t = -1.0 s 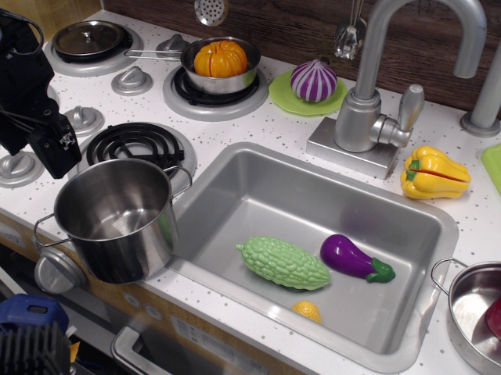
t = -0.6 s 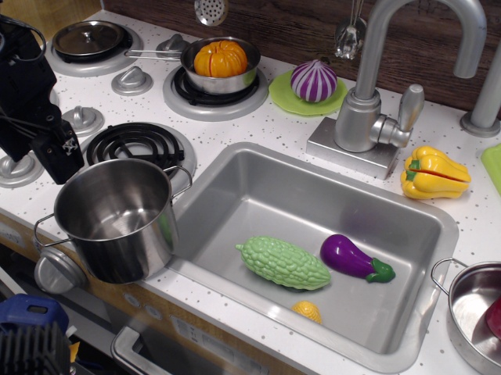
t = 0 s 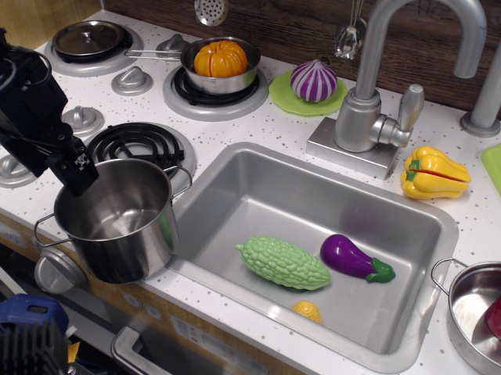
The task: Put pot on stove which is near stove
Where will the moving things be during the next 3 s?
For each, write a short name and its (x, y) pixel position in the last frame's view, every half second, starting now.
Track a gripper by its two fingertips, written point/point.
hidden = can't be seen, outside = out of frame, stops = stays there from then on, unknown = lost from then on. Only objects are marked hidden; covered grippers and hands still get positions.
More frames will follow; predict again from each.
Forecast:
tall steel pot: (118, 220) (117, 221) (114, 222) (102, 175) (89, 138) (94, 133) (98, 129)
black robot gripper: (83, 190)/(41, 174) (95, 209)/(64, 200) (82, 205)/(72, 202) (72, 158)/(64, 155) (63, 118)/(55, 116) (68, 115)/(61, 113) (74, 112)/(67, 110)

